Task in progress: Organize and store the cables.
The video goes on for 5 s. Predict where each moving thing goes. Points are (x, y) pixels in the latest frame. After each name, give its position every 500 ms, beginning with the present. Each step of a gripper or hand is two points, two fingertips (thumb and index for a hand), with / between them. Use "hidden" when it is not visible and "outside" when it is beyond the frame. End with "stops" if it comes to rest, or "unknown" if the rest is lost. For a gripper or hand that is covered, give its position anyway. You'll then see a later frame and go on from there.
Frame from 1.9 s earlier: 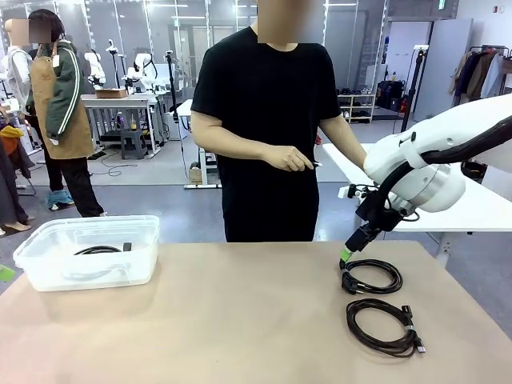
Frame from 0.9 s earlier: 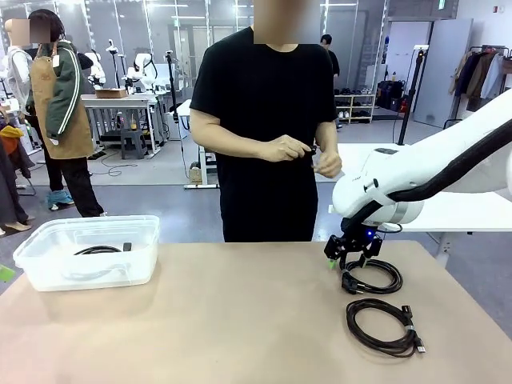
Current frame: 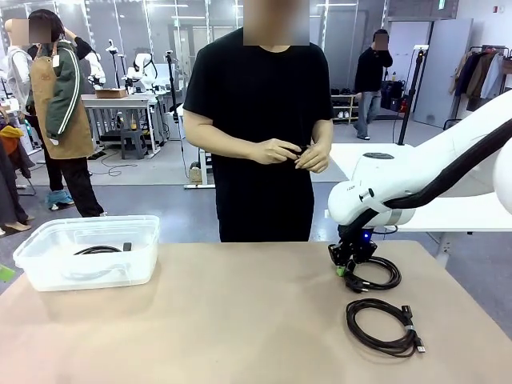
coiled black power cord: (372, 274) (370, 269) (367, 266) (365, 263) (363, 261) (311, 259) (247, 277) (233, 278) stops
robot's left gripper: (6, 278)/outside (6, 278)/outside (6, 278)/outside (6, 278)/outside (6, 278)/outside (6, 278)/outside (6, 278)/outside (6, 278)/outside (6, 278)/outside (22, 273)/(13, 255) (90, 269)/(72, 254)
robot's right gripper: (347, 273)/(346, 273) (349, 271)/(344, 272) (349, 271)/(344, 272) (349, 271)/(344, 272) (341, 263)/(335, 264) (289, 254)/(283, 255) (228, 276)/(222, 277) (211, 280)/(202, 281) (221, 273)/(193, 274) (251, 249)/(221, 249) (302, 235)/(278, 237)

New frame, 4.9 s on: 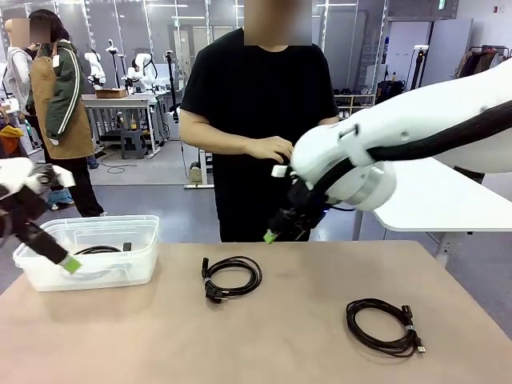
coiled black power cord: (232, 278) (232, 278) (232, 278) (232, 278) (232, 278) (232, 278) (232, 278) (232, 278) (232, 278) (227, 273) (221, 265)
small coiled black cable: (285, 162) (286, 162) (288, 162) (290, 163) (292, 154) (292, 146) (292, 146) (292, 145) (293, 145) (294, 153) (294, 162)
hand on the left: (286, 150)/(294, 154) (288, 149)/(296, 154) (290, 149)/(298, 154) (290, 151)/(298, 153) (290, 144)/(299, 144) (290, 133)/(298, 134) (289, 133)/(297, 133) (288, 133)/(296, 132) (289, 137)/(297, 137) (287, 147)/(293, 150) (284, 159)/(287, 165)
hand on the right: (294, 161)/(295, 169) (295, 162)/(296, 170) (296, 163)/(297, 171) (298, 163)/(300, 171) (302, 144)/(300, 153) (299, 132)/(297, 140) (297, 130)/(296, 138) (294, 128)/(294, 136) (294, 128)/(294, 137) (295, 141)/(298, 147) (297, 156)/(303, 160)
robot's left gripper: (74, 269)/(58, 253) (165, 257)/(135, 249) (211, 259)/(177, 253) (223, 273)/(189, 269) (231, 273)/(197, 274) (230, 273)/(197, 273) (224, 275)/(190, 274) (223, 278)/(190, 280) (212, 283)/(205, 284) (208, 283)/(206, 283) (208, 280)/(202, 281)
robot's right gripper: (293, 236)/(268, 238) (351, 247)/(337, 255) (401, 264)/(389, 276) (416, 260)/(404, 273) stops

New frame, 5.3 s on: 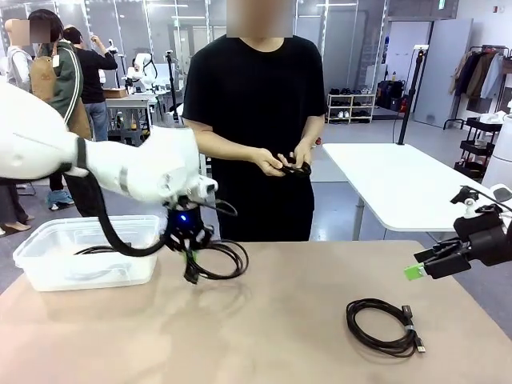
coiled black power cord: (217, 261) (160, 231) (111, 225) (95, 233) (102, 244) (105, 250) stops
small coiled black cable: (294, 167) (282, 168) (262, 191) (262, 225) (260, 269) (250, 297) (250, 309) stops
hand on the left: (282, 166)/(284, 174) (267, 171)/(272, 180) (236, 203)/(239, 212) (213, 229)/(213, 236) (215, 226)/(212, 234) (222, 227)/(220, 235) (227, 231)/(225, 239) (230, 237)/(226, 244) (227, 238)/(223, 245) (227, 236)/(224, 242) (238, 222)/(236, 230)
hand on the right: (298, 166)/(306, 167) (289, 163)/(288, 170) (266, 184)/(273, 192) (267, 215)/(276, 220) (268, 258)/(282, 265) (263, 283)/(274, 294) (277, 264)/(282, 272) (299, 222)/(300, 227) (310, 210)/(308, 217) (318, 212)/(318, 220) (321, 222)/(320, 229)
robot's left gripper: (193, 259)/(187, 259) (144, 227)/(137, 227) (86, 221)/(79, 222) (74, 228)/(67, 229) (93, 242)/(70, 246) (96, 234)/(67, 239) (95, 235)/(65, 239) (95, 235)/(65, 239) (95, 235)/(65, 239) (90, 227)/(62, 230) (57, 241)/(34, 244)

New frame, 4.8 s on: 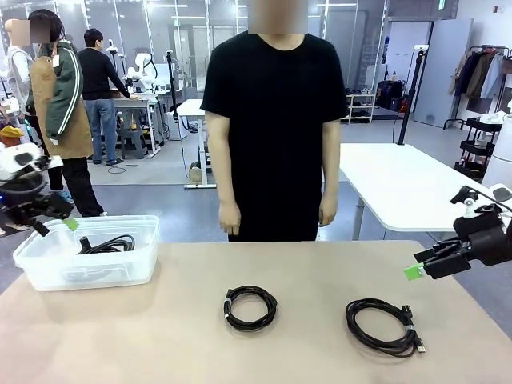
hand on the left: (238, 227)/(237, 234) (237, 215)/(234, 222) (215, 224)/(213, 231) (182, 229)/(179, 236) (183, 229)/(180, 237) (188, 230)/(184, 238) (189, 230)/(186, 238) (190, 230)/(187, 238) (193, 230)/(190, 237) stops
hand on the right: (321, 219)/(319, 226) (321, 227)/(321, 234) (307, 225)/(307, 232) (256, 233)/(257, 238) (263, 232)/(265, 238) (267, 234)/(270, 239) (272, 233)/(276, 237) (274, 234)/(278, 236) (275, 234)/(280, 235) stops
robot's left gripper: (73, 229)/(47, 233) (33, 262)/(18, 255) (14, 268)/(4, 253) (17, 267)/(7, 253) (100, 275)/(90, 258) (178, 287)/(161, 267) (227, 296)/(204, 276) (240, 301)/(211, 287) (239, 306)/(208, 296) (237, 309)/(214, 302) (231, 303)/(224, 301)

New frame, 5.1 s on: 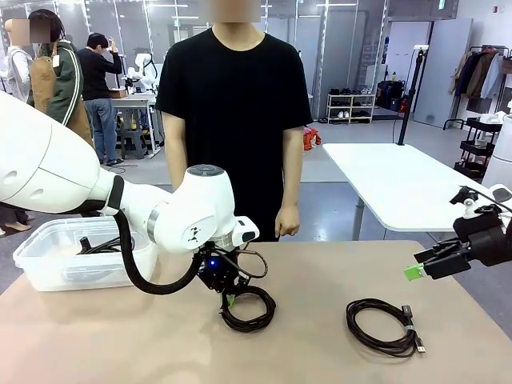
small coiled black cable: (248, 309) (243, 276) (206, 233) (148, 217) (122, 220) (107, 231) (110, 247) stops
robot's left gripper: (230, 301)/(225, 300) (228, 266)/(223, 265) (194, 227)/(189, 227) (137, 212)/(132, 212) (96, 212)/(92, 212) (90, 225)/(83, 226) (94, 226)/(78, 228) (97, 225)/(68, 228) stops

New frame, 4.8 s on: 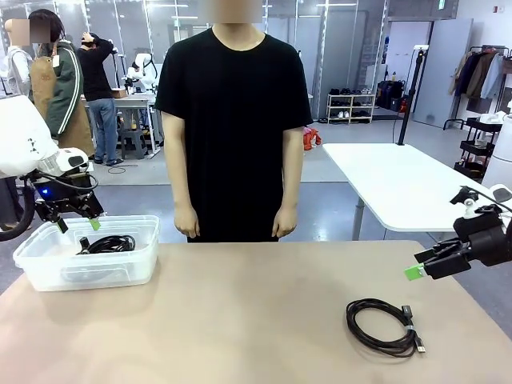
robot's left gripper: (95, 228)/(66, 230) (95, 228)/(66, 230) (80, 216)/(53, 213) (52, 247)/(35, 239) outside/(2, 256) outside outside stops
robot's right gripper: (417, 261)/(407, 274) (417, 261)/(407, 274) (423, 255)/(410, 267) (420, 264)/(405, 275) (424, 270)/(405, 279) (471, 265)/(454, 283) (477, 273)/(456, 291) (451, 280)/(419, 293) (446, 314)/(403, 318) (444, 332)/(399, 332) (437, 333)/(394, 329)

